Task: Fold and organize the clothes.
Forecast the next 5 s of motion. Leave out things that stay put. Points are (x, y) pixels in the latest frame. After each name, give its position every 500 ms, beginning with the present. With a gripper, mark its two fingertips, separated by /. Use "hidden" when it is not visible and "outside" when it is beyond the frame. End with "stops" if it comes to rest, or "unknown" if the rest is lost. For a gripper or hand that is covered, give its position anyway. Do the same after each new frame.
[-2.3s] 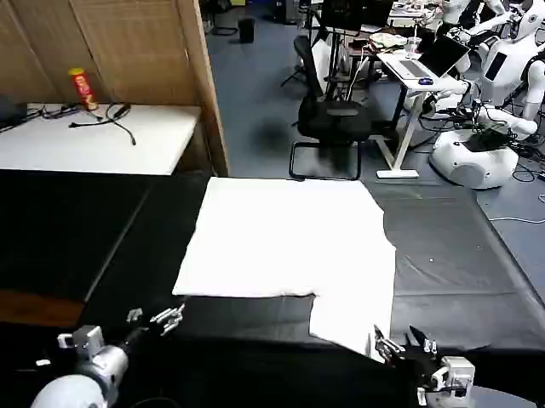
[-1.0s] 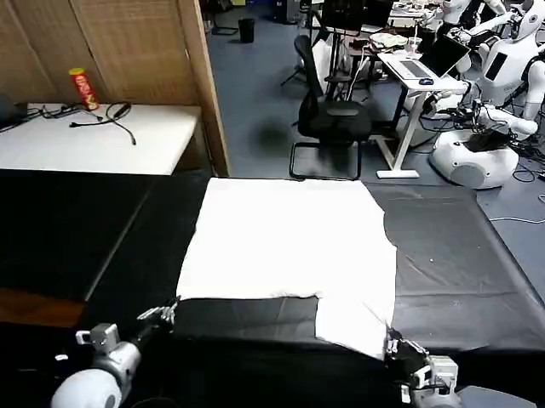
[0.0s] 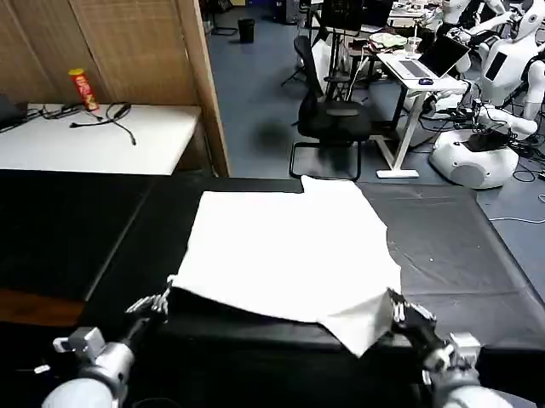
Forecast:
white T-shirt: (293, 258) (291, 238) (291, 236) (291, 235) (291, 235) (289, 240) (288, 255) (285, 267) stops
robot's left gripper: (174, 279)/(174, 279) (178, 251)/(178, 251) (168, 241)/(194, 240) (168, 265)/(194, 265) (183, 271)/(183, 271) (179, 273)/(179, 273) (171, 291)/(171, 291) (147, 314)/(178, 318) (142, 283)/(173, 284) (168, 218)/(192, 217) (183, 217)/(205, 216)
robot's right gripper: (390, 261)/(390, 261) (381, 237)/(381, 237) (366, 239)/(392, 236) (375, 272)/(400, 268) (385, 275)/(388, 274) (396, 280)/(396, 280) (400, 307)/(400, 307) (384, 316)/(416, 311) (383, 242)/(414, 238) (356, 201)/(381, 199) (346, 204)/(369, 202)

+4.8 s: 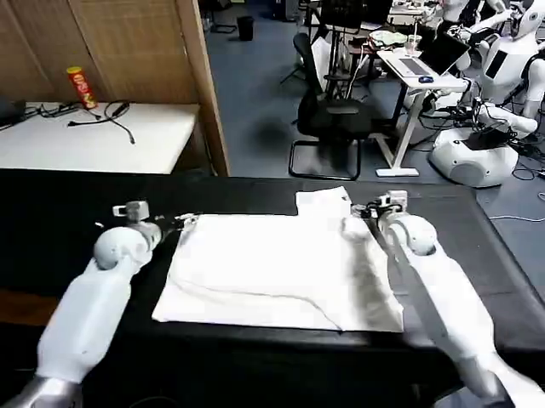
white T-shirt: (284, 270) (284, 270) (284, 270) (284, 268) (280, 267) (278, 277) (278, 285) (277, 288) (277, 288) (277, 288) (274, 282)
robot's left gripper: (180, 214)/(203, 212) (185, 213)/(207, 212) (198, 213)/(198, 213) (198, 208)/(198, 208) (189, 211)/(189, 211) (175, 241)/(175, 241) (161, 270)/(187, 276) (161, 272)/(189, 279) (164, 250)/(189, 249) (176, 255)/(186, 254) (179, 251)/(179, 251)
robot's right gripper: (349, 201)/(373, 199) (344, 206)/(366, 205) (354, 207)/(355, 207) (357, 197)/(357, 197) (364, 201)/(364, 201) (373, 236)/(373, 236) (367, 270)/(375, 267) (378, 253)/(406, 246) (370, 243)/(397, 242) (372, 248)/(379, 248) (375, 240)/(375, 240)

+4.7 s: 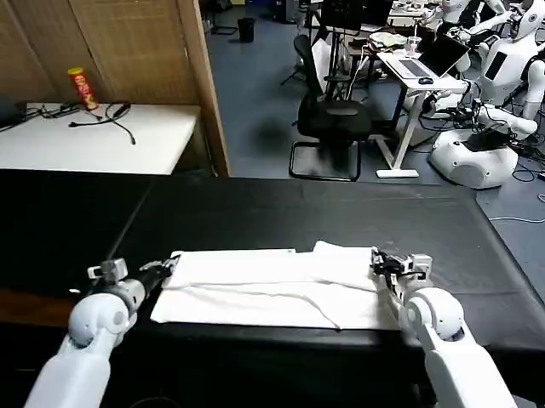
white T-shirt: (277, 288) (272, 277) (272, 277) (272, 277) (268, 277) (257, 276) (218, 274) (233, 274) (249, 275) stops
robot's left gripper: (180, 255)/(180, 255) (165, 248)/(189, 245) (156, 243)/(182, 242) (162, 267)/(188, 265) (183, 275)/(183, 275) (168, 267)/(168, 267) (114, 250)/(114, 250) (200, 253)/(200, 253) (278, 254)/(278, 254) (279, 254)/(306, 259) (259, 245)/(286, 249)
robot's right gripper: (374, 247)/(376, 247) (360, 235)/(381, 235) (362, 234)/(389, 232) (357, 233)/(386, 229) (356, 228)/(385, 224) (363, 224)/(392, 221) (361, 228)/(391, 226) (373, 235)/(404, 233) (376, 240)/(406, 238) (364, 244)/(393, 241) (317, 253)/(344, 244)

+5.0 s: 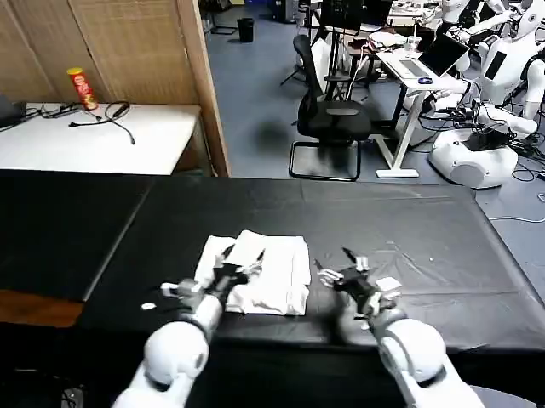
white T-shirt: (252, 275) (252, 275) (252, 275) (252, 275) (185, 256) (119, 238) (132, 243) (199, 262) (226, 270) (240, 268) (265, 266)
robot's left gripper: (259, 245)/(286, 249) (193, 252)/(221, 253) (190, 261)/(215, 258) (209, 263)/(209, 263) (188, 253)/(188, 253) (86, 214)/(86, 214) (163, 233)/(163, 233) (259, 246)/(287, 255) (231, 236)/(260, 244) (207, 242)/(236, 249) (192, 249)/(221, 254)
robot's right gripper: (317, 253)/(344, 244) (292, 261)/(316, 249) (326, 244)/(355, 236) (337, 235)/(367, 227) (348, 233)/(379, 227) (342, 235)/(372, 228) (344, 242)/(374, 235) (319, 261)/(346, 256) (282, 271)/(304, 267) (280, 269)/(281, 269) (304, 257)/(329, 253)

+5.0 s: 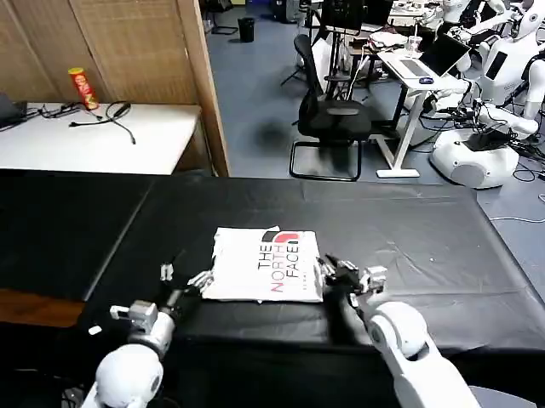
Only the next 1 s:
robot's left gripper: (192, 249)/(221, 254) (184, 258)/(214, 261) (170, 281)/(202, 283)
robot's right gripper: (304, 257)/(329, 253) (328, 240)/(357, 230) (360, 276)/(393, 269)

